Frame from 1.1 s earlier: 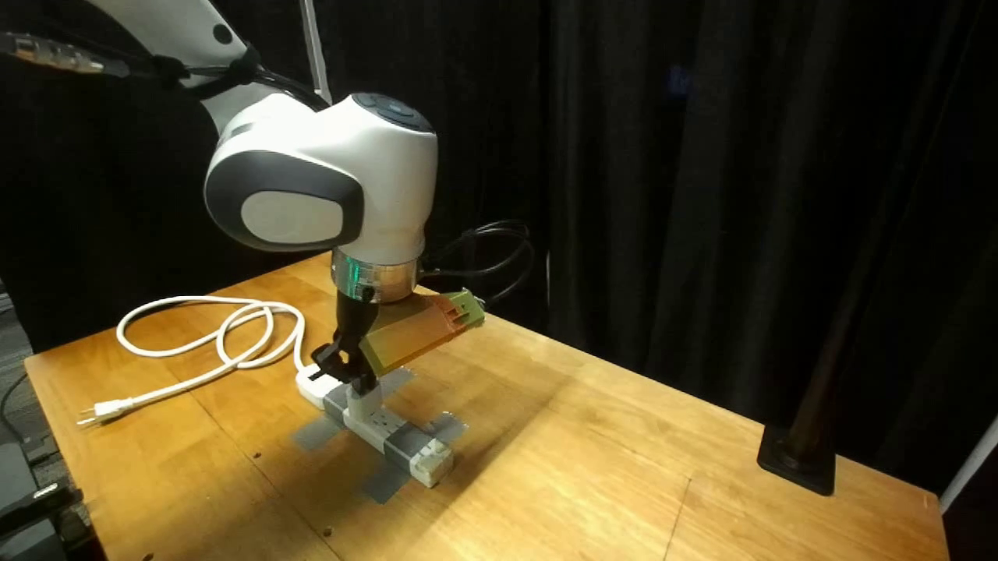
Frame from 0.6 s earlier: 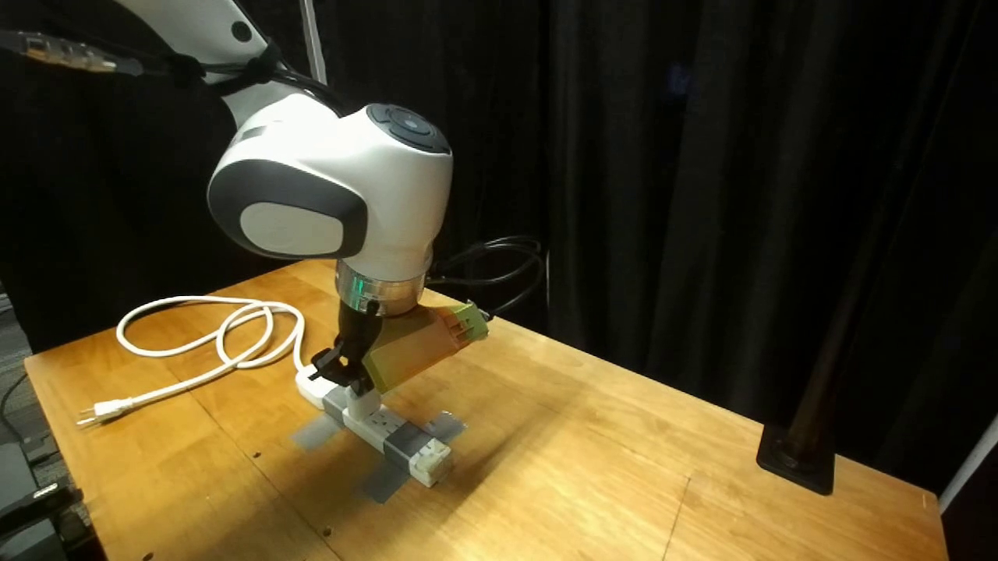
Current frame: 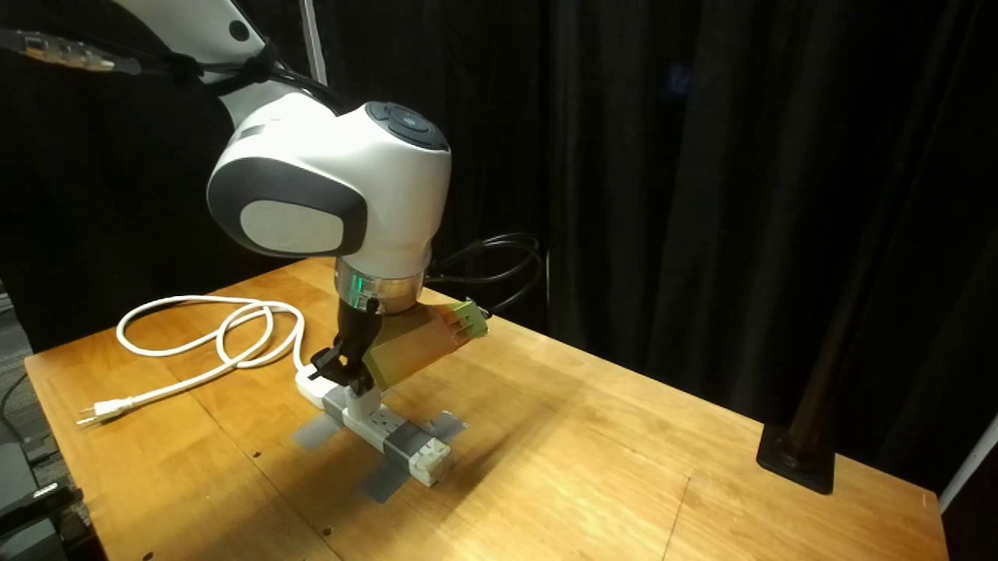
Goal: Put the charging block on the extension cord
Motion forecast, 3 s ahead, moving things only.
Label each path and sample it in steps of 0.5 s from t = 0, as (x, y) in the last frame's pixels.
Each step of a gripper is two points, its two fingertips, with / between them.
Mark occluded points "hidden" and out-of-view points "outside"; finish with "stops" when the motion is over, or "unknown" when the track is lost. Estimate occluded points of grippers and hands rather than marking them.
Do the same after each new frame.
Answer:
gripper: (364, 388)/(355, 393) (364, 389)/(356, 393) (365, 388)/(357, 393) (364, 388)/(356, 393) (334, 410)/(301, 428) (291, 404)/(226, 435) (305, 319)/(239, 346)

